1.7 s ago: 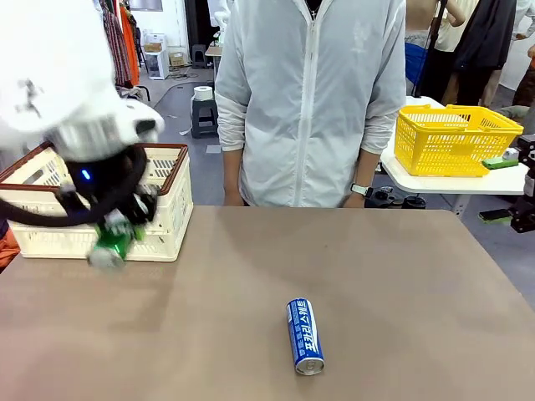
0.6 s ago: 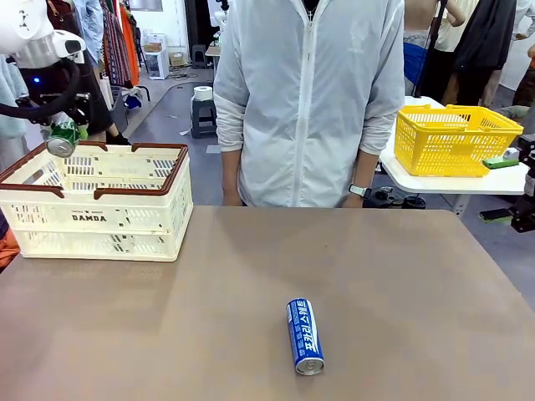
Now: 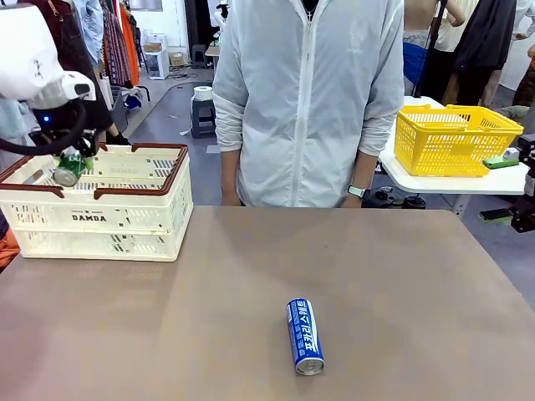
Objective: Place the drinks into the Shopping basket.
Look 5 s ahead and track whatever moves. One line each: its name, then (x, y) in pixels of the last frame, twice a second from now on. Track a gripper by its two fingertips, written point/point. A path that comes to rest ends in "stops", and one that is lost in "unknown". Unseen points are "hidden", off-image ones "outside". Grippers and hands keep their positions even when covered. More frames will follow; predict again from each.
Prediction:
green drink can: (71, 166) (75, 193) (79, 221) (91, 232) (107, 234) stops
robot's left gripper: (88, 166)/(66, 165) (88, 205)/(68, 204) (93, 215)/(71, 213) (99, 207)/(68, 204) (78, 150)/(47, 161) (21, 162)/(15, 187) (16, 173)/(14, 197) stops

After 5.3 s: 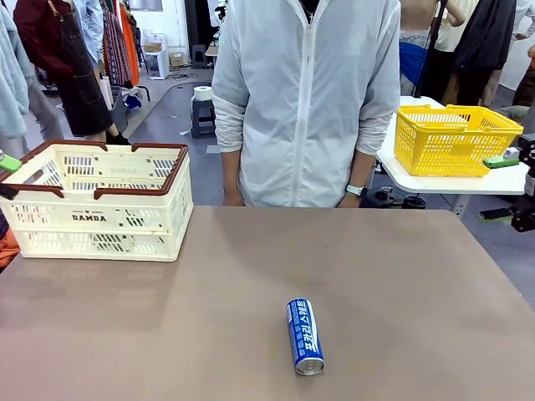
robot's left gripper: (16, 170)/(14, 195) (16, 170)/(14, 195) (59, 160)/(44, 185) (204, 213)/(167, 225) (229, 238)/(191, 245) (268, 239)/(227, 244) (348, 293)/(297, 284) (330, 325)/(284, 314) (324, 335)/(280, 328) (323, 336)/(289, 330) (319, 331)/(294, 328)

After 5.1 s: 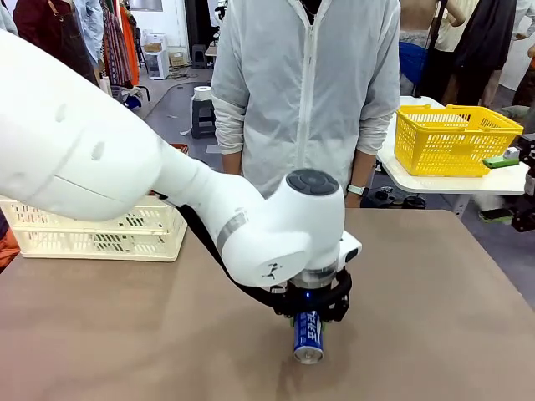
green drink can: (111, 234) (111, 234) (111, 234) (111, 234) (111, 234) (111, 234) (111, 234) (111, 234) (110, 234) (109, 234) (95, 234)
blue Pocari Sweat can: (308, 326) (256, 278) (221, 245) (211, 233) (155, 194) (99, 155) (115, 159) (131, 162) (139, 178) (142, 202) (144, 218)
robot's left gripper: (320, 326)/(295, 322) (306, 260)/(274, 252) (255, 254)/(223, 240) (242, 231)/(211, 222) (105, 145)/(79, 146) (117, 154)/(93, 156) (127, 147)/(104, 148) (147, 153)/(128, 154) (156, 186)/(137, 187) (161, 205)/(142, 205) (161, 206)/(135, 206)

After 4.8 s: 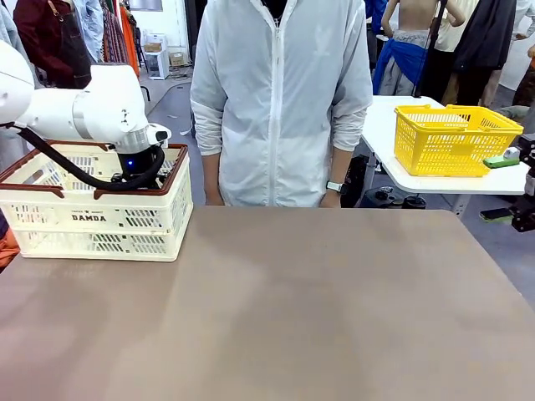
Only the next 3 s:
green drink can: (109, 234) (75, 233) (48, 233) stops
robot's left gripper: (159, 209)/(138, 209) (164, 200)/(131, 200) (157, 187)/(123, 188) (132, 104)/(99, 121) (71, 51)/(79, 102) outside/(34, 125) outside/(35, 117)

